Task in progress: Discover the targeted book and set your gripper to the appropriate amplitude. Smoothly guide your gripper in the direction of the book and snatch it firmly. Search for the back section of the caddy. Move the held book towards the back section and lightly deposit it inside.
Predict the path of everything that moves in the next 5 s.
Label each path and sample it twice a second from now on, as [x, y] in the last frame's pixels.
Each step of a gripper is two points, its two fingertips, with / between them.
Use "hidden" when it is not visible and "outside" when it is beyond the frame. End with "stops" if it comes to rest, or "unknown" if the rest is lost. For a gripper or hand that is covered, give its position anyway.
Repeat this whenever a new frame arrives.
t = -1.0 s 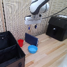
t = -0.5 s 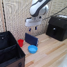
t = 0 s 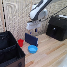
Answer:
dark blue book: [32, 40] [32, 40] [32, 40] [32, 38] [33, 35] [34, 33] [35, 27] [37, 21] [35, 18] [31, 19] [26, 20]
gripper: [36, 31]/[31, 33] [35, 35]/[30, 36] [35, 37]/[30, 39] [33, 38]/[31, 39] [33, 37]/[32, 37] [35, 31]/[34, 31] [37, 24]/[36, 24] [39, 18]/[37, 18] [39, 15]/[37, 14] [35, 13]/[33, 13] [29, 16]/[28, 15]

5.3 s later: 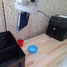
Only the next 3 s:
dark blue book: [23, 21] [15, 22] [11, 16] [6, 22] [2, 30] [5, 38] [6, 40]
gripper: [25, 19]/[24, 18] [17, 20]/[15, 19] [13, 14]/[11, 13] [8, 16]/[6, 15] outside [4, 36]/[2, 35] [5, 38]/[4, 37]

